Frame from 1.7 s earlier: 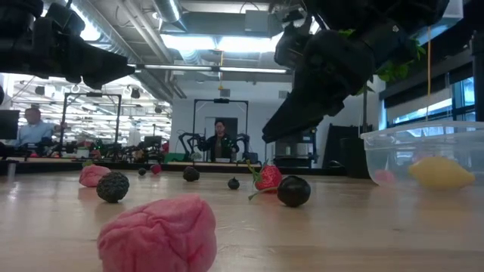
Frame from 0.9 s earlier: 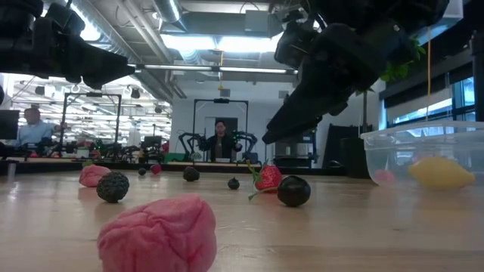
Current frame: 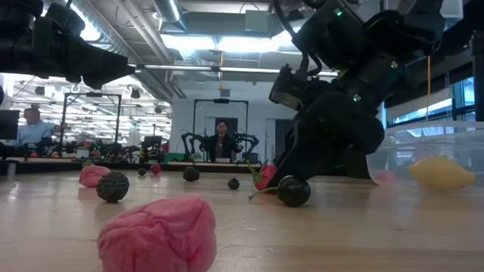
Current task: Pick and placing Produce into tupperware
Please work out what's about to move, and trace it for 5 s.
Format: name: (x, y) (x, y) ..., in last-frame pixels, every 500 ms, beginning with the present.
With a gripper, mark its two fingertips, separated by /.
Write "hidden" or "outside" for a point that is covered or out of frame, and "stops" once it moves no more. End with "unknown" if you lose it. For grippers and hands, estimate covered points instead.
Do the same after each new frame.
red strawberry: (268, 179) (265, 178) (268, 164) (293, 96) (396, 83) (420, 131) (420, 141) hidden hidden hidden hidden
robot's right gripper: (268, 201)/(265, 196) (267, 199)/(265, 197) (262, 194)/(261, 193) (301, 106)/(299, 111) (405, 94)/(405, 98) (428, 145)/(428, 145) (428, 158)/(429, 158) (433, 159)/(433, 160) (433, 158)/(434, 160) (432, 156)/(434, 159) (375, 88)/(373, 104)

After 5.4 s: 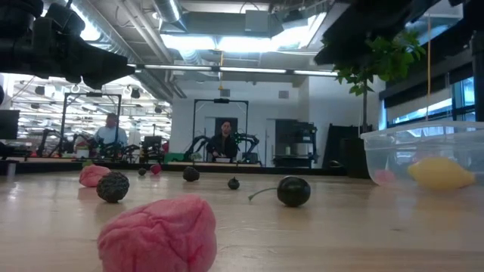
dark cherry with stem: (293, 191) (293, 191) (293, 191) (293, 191) (292, 190) (317, 126) (365, 97) (414, 119) (415, 145) (404, 171) (402, 176)
robot's right gripper: (324, 51)/(315, 72) (294, 101)/(285, 115) (276, 166)/(258, 168) (289, 216)/(274, 208) (286, 222)/(279, 217) (307, 137)/(300, 142) (382, 84)/(380, 87) (419, 131)/(418, 131) (421, 155)/(420, 153) stops

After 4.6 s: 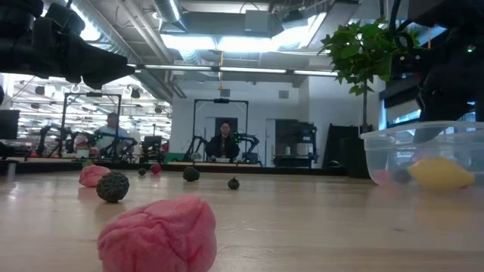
small dark blueberry: (234, 184) (234, 184) (234, 184) (234, 184) (234, 184) (234, 184) (234, 184) (234, 184) (234, 184) (238, 182) (248, 177)
robot's right gripper: (420, 153)/(419, 152) (420, 141)/(418, 140) (331, 43)/(329, 52) (262, 37)/(263, 47) (216, 101)/(224, 110) (217, 158)/(227, 161) (222, 186)/(232, 185) (218, 209)/(228, 203) (233, 207)/(241, 201) (236, 207)/(241, 203) (237, 206)/(240, 204)

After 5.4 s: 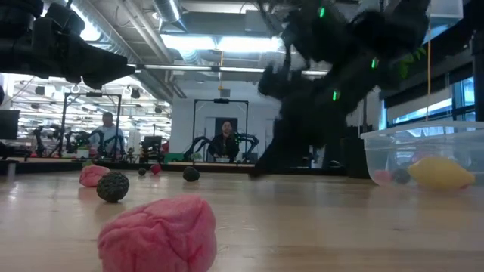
small dark blueberry: (256, 174) (325, 148) (395, 122) (399, 120) (405, 124) (411, 135) (417, 152) hidden hidden hidden hidden
robot's right gripper: (250, 179)/(251, 178) (340, 109)/(339, 111) (398, 128)/(398, 128) (398, 128)/(399, 128) (399, 128)/(399, 128) (416, 156)/(416, 155) (419, 165)/(420, 163) (420, 166)/(421, 164) (409, 136)/(410, 136) (329, 60)/(328, 71) (287, 13)/(279, 27)

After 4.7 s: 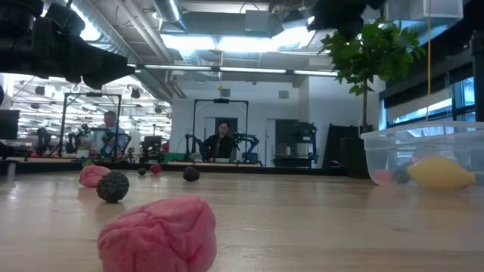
wrinkled pink fruit: (157, 239) (157, 239) (157, 239) (157, 239) (157, 239) (157, 239) (157, 239) (157, 239) (157, 237) (260, 107) (326, 96)
robot's right gripper: (314, 18)/(309, 33) outside/(251, 2) (235, 43)/(209, 71) (251, 81)/(195, 123) (205, 68)/(165, 110) (142, 172)/(117, 178) (155, 238)/(118, 216) outside/(106, 250) outside (249, 108)/(230, 120) (370, 55)/(364, 61)

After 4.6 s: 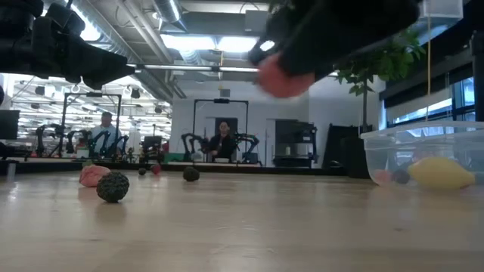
dark cherry with stem: (402, 176) (402, 176) (402, 176) (401, 176) (399, 177) (399, 177) (399, 177) (393, 177) (366, 177) (328, 177) (289, 178)
wrinkled pink fruit: (286, 74) (336, 102) (386, 130) (418, 152) (420, 167) (419, 172) (418, 173) (415, 174) hidden hidden hidden
clear plastic tupperware: (433, 156) (433, 156) (433, 156) (433, 156) (433, 156) (433, 156) (433, 156) (427, 156) (402, 155) (366, 153) (330, 151)
yellow lemon: (441, 173) (441, 173) (441, 173) (441, 173) (441, 173) (441, 173) (441, 173) (437, 173) (410, 173) (370, 172) (330, 172)
small pink raspberry: (383, 178) (383, 178) (383, 178) (383, 178) (383, 178) (383, 178) (383, 178) (376, 178) (349, 178) (311, 178) (274, 178)
robot's right gripper: (286, 89)/(268, 102) (378, 55)/(374, 59) (399, 127)/(397, 127) (413, 161)/(412, 160) (412, 162)/(410, 159) (408, 120)/(404, 120) (476, 129)/(467, 124) (468, 146)/(459, 142) (423, 142)/(418, 143) (393, 163)/(387, 165) (366, 158)/(359, 168)

